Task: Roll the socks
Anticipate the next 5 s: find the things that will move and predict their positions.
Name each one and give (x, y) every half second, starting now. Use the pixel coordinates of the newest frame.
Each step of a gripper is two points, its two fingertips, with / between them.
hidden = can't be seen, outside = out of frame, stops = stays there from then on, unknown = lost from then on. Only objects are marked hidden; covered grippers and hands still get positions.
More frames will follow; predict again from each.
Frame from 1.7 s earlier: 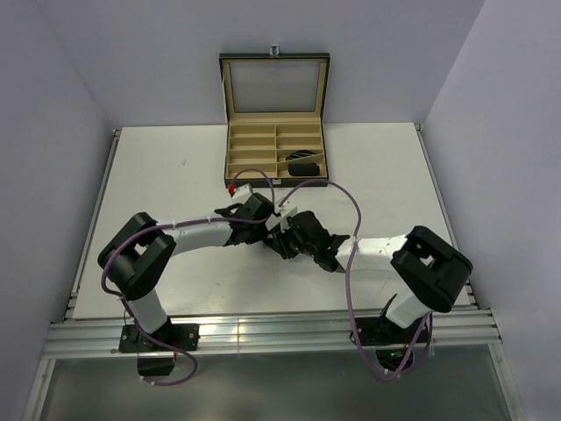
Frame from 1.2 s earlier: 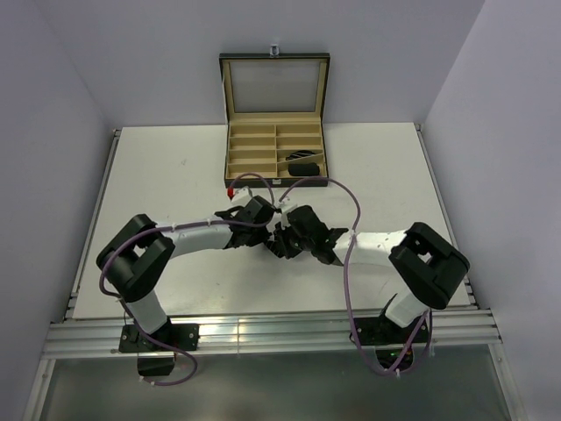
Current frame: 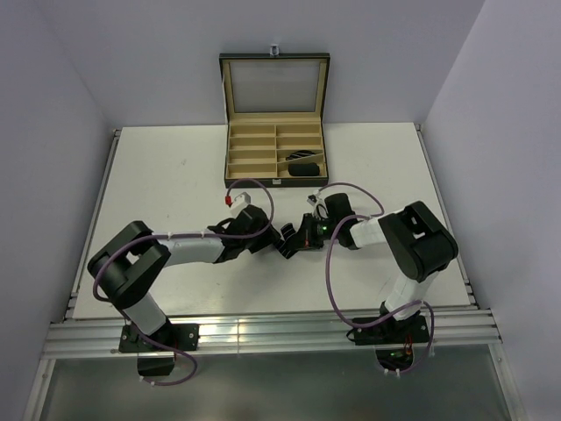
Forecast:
robot's left gripper: (267, 241)/(279, 235) (277, 237)/(280, 235) (279, 235)/(279, 235) (277, 236)/(277, 236) (275, 237)/(275, 237) (270, 240)/(277, 235) (263, 240)/(279, 229) (272, 236)/(283, 229) (275, 240)/(287, 233) (279, 237)/(291, 231) (285, 234)/(289, 232)
robot's right gripper: (288, 248)/(288, 248) (288, 248)/(288, 248) (288, 246)/(296, 244) (284, 251)/(294, 244) (278, 254)/(288, 246) (282, 249)/(282, 249) (291, 245)/(291, 245) stops

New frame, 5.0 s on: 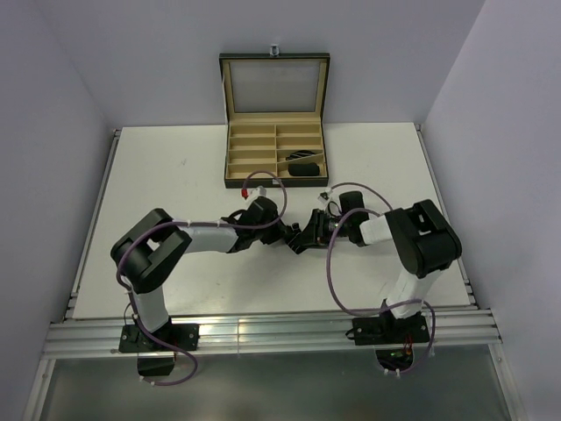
black striped sock: (295, 239) (289, 241) (282, 242) (280, 243) (274, 246) (269, 250) (269, 252) (271, 250) (270, 247) (269, 244) (272, 237)
robot's left gripper: (285, 234)/(289, 232) (279, 235)/(284, 233) (278, 236)/(282, 234) (277, 235)/(281, 234) (252, 241)/(272, 230) (244, 248)/(260, 236) (251, 251)/(266, 239) (263, 243)/(264, 242) (267, 237)/(268, 236) stops
robot's right gripper: (294, 243)/(298, 245) (290, 239)/(299, 235) (282, 252)/(291, 244) (285, 245)/(286, 245) (279, 249)/(279, 249) (271, 254)/(271, 254) (272, 253)/(272, 253) (273, 252)/(274, 253) (272, 250)/(282, 247) (266, 251)/(278, 241) (269, 254)/(279, 245)

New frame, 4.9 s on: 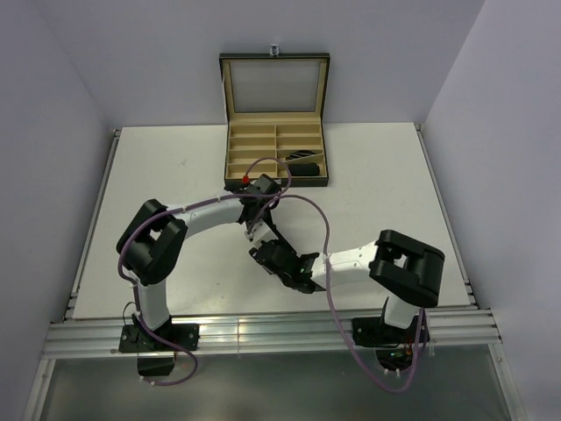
black striped sock: (273, 237) (271, 240) (269, 244) (268, 247) (269, 248) (269, 248) (269, 247) (263, 234) (256, 207) (250, 178) (246, 165)
robot's left gripper: (267, 237)/(268, 236) (262, 237)/(270, 235) (241, 240)/(258, 229) (252, 245)/(266, 234) (256, 247)/(266, 237) (262, 241)/(264, 240) (263, 240)/(265, 239) (257, 230)/(259, 230) (250, 175)/(252, 176) (255, 152)/(256, 154) (249, 154)/(250, 156)
robot's right gripper: (266, 254)/(278, 244) (278, 249)/(279, 248) (277, 250)/(278, 249) (272, 253)/(274, 253) (272, 253)/(274, 253) (271, 253)/(277, 251) (272, 245)/(282, 241) (289, 227)/(300, 224) (326, 210)/(343, 207) (348, 206)/(376, 205) (349, 207)/(379, 207)

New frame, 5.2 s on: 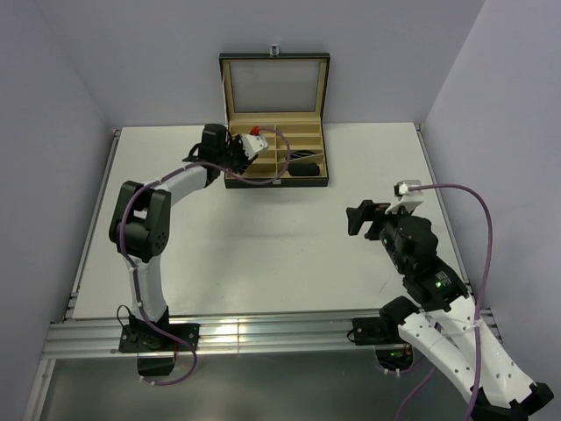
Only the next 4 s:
black striped sock: (245, 166) (246, 169) (248, 171) (248, 172) (248, 173) (249, 173) (250, 174) stops
robot's left gripper: (252, 155)/(253, 157) (254, 164)/(255, 166) (255, 167)/(255, 169) (256, 173)/(257, 175) (256, 169)/(257, 176) (258, 170)/(258, 177) (260, 166)/(260, 179) (260, 165)/(261, 184) (265, 162)/(265, 183)

